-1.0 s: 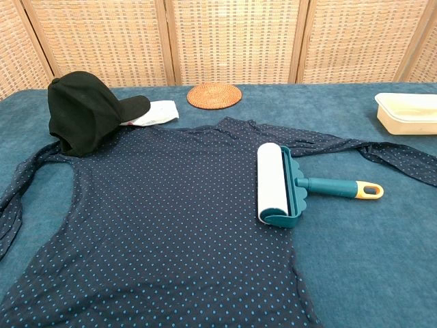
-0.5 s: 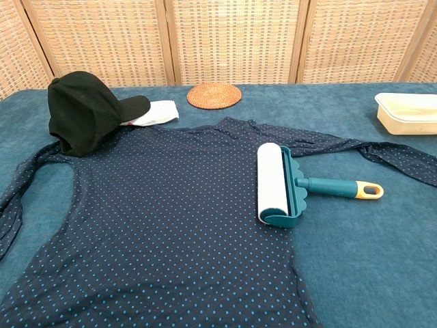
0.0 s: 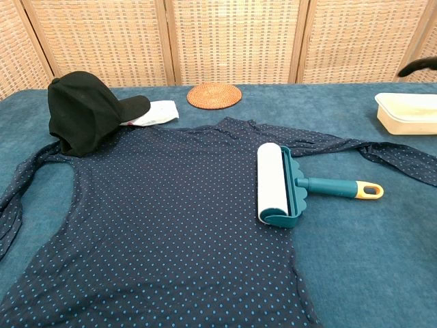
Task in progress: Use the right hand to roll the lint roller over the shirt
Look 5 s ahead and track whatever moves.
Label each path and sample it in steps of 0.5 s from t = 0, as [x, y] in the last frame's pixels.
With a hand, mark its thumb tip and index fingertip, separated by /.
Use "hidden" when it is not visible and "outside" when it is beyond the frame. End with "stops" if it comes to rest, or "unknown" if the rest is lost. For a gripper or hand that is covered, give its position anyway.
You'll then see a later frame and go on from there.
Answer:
teal lint roller: [298, 186] [298, 186] [298, 186] [298, 186] [299, 184] [292, 170] [263, 159] [220, 178] [232, 186] [263, 171] [239, 181]
right robot hand: [436, 107]/[399, 75] [348, 183]/[331, 157] [334, 185]/[323, 165] [331, 195]/[318, 175] [332, 194]/[321, 177] [325, 168]/[314, 156] [299, 141]/[284, 131] [256, 156]/[239, 143] [267, 165]/[248, 151] [295, 151]/[276, 139] [267, 160]/[248, 146]

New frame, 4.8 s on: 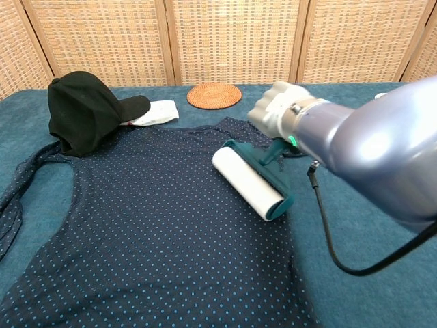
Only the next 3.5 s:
teal lint roller: [260, 172] [208, 195] [201, 204] [275, 174] [250, 187] [212, 206] [296, 172] [295, 178]
right robot hand: [290, 150]/[271, 137] [233, 174]/[214, 160] [226, 185]/[207, 171] [313, 163]/[292, 150] [289, 177]/[266, 164] [247, 189]/[225, 175] [335, 160]/[314, 146] [350, 157]/[299, 102]

